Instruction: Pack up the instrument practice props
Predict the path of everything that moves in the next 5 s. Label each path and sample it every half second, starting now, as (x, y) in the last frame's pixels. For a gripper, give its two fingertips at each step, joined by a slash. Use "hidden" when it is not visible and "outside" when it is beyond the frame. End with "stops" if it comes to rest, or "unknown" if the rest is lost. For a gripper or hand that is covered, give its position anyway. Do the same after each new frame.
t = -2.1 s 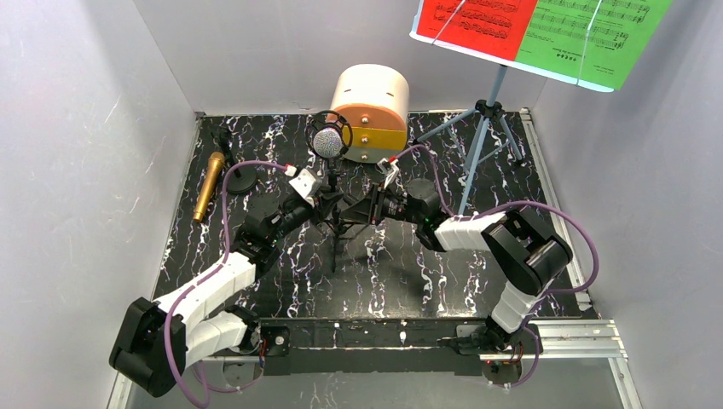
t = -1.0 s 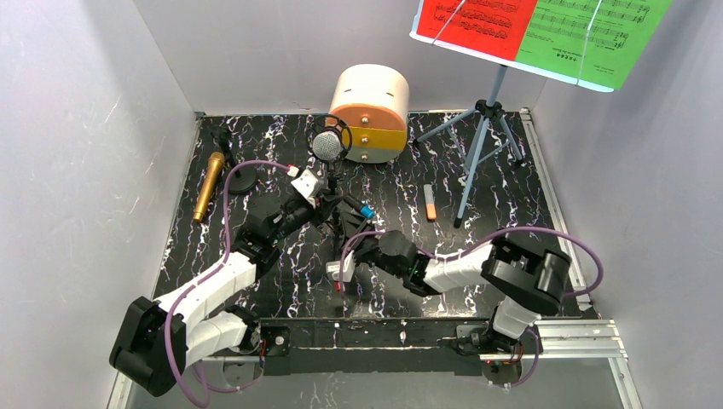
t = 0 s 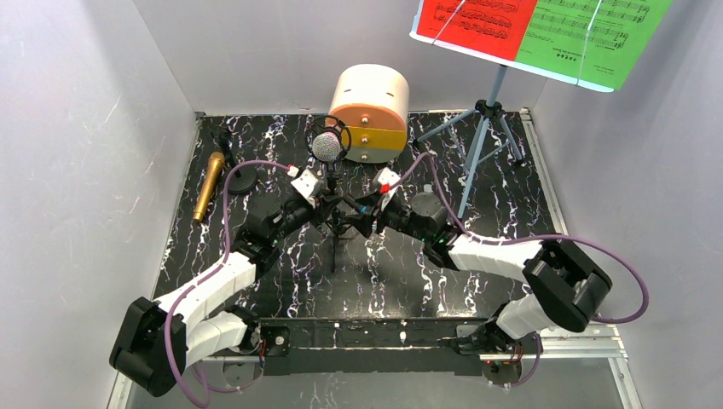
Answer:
robot's right gripper: (343, 216)/(354, 200) (339, 223)/(346, 216) (337, 218)/(341, 213) (338, 214)/(339, 213) (338, 215)/(338, 214) (337, 213)/(337, 212) (335, 217)/(343, 192) (340, 209)/(348, 201) (337, 214)/(341, 213) stops

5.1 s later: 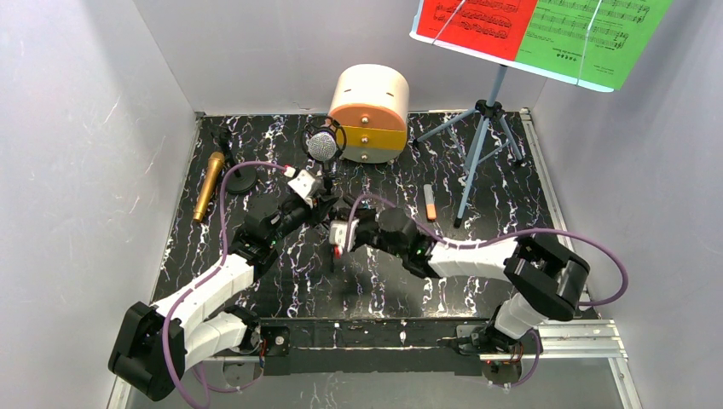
purple glitter microphone: (322, 146) (323, 147) (323, 147) (323, 146) (323, 146) (324, 145) (327, 150) (329, 166) (331, 179) (336, 180) (340, 181)
black tripod microphone stand: (331, 202) (332, 202) (332, 202) (333, 202) (333, 202) (333, 202) (335, 206) (338, 215) (341, 222) (344, 223) (346, 224)
robot's left gripper: (336, 194)/(339, 196) (338, 196)/(341, 198) (338, 196)/(341, 198) (338, 196)/(341, 198) (339, 195)/(341, 198) (339, 195)/(341, 197) (329, 193)/(341, 204) (309, 188)/(327, 201) (304, 188)/(323, 199) (300, 185)/(321, 193) (306, 176)/(323, 182)
robot's right gripper: (338, 216)/(339, 209) (341, 214)/(339, 211) (343, 219)/(350, 199) (331, 198)/(347, 177) (327, 188)/(342, 178) (324, 181)/(329, 178) (326, 188)/(331, 184) (333, 200)/(337, 195) (336, 217)/(340, 212) (340, 221)/(347, 212) (353, 225)/(369, 203)

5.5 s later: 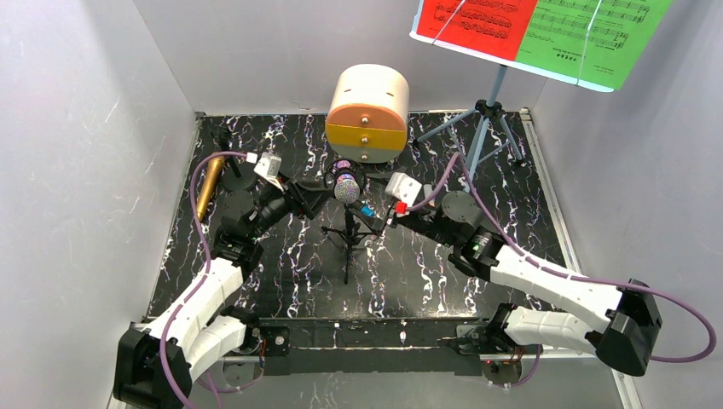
robot's left gripper: (320, 183)/(333, 189) (325, 186)/(336, 192) (329, 184)/(337, 189) (328, 183)/(335, 187) (331, 184)/(334, 186) (327, 186)/(330, 187) (322, 187)/(325, 188) (320, 182)/(323, 183) (313, 175)/(316, 176) (317, 176)/(321, 177) (312, 175)/(315, 175)
robot's right gripper: (349, 208)/(365, 176) (335, 211)/(345, 175) (335, 202)/(341, 179) (343, 202)/(349, 179) (342, 206)/(347, 183) (342, 211)/(345, 187) (343, 215)/(345, 190) (338, 208)/(339, 183) (324, 204)/(322, 180) stops

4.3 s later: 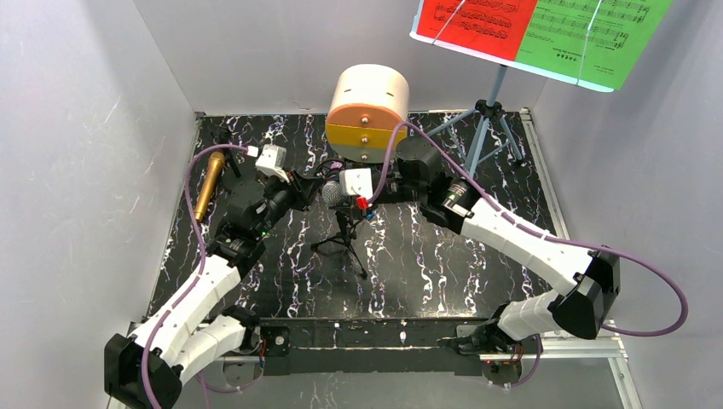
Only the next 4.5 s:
purple glitter microphone: (334, 184) (333, 187) (330, 188) (328, 192) (326, 193) (322, 186) (321, 178) (318, 163) (303, 159) (288, 156)
black tripod microphone stand: (342, 225) (341, 226) (337, 229) (333, 232) (332, 233) (331, 233) (331, 231) (330, 224) (321, 213) (312, 203)
robot's left gripper: (317, 177)/(320, 178) (314, 175)/(318, 176) (310, 174)/(313, 175) (310, 179)/(313, 179) (289, 184)/(309, 186) (282, 183)/(305, 188) (282, 175)/(304, 180) (293, 181)/(310, 185) (294, 197)/(310, 196) (277, 200)/(296, 191)
robot's right gripper: (327, 207)/(325, 182) (324, 206)/(323, 181) (321, 204)/(320, 179) (320, 209)/(318, 185) (329, 217)/(331, 182) (341, 202)/(353, 170) (345, 210)/(357, 183) (315, 199)/(326, 165) (306, 167)/(310, 160) (310, 178)/(328, 158)

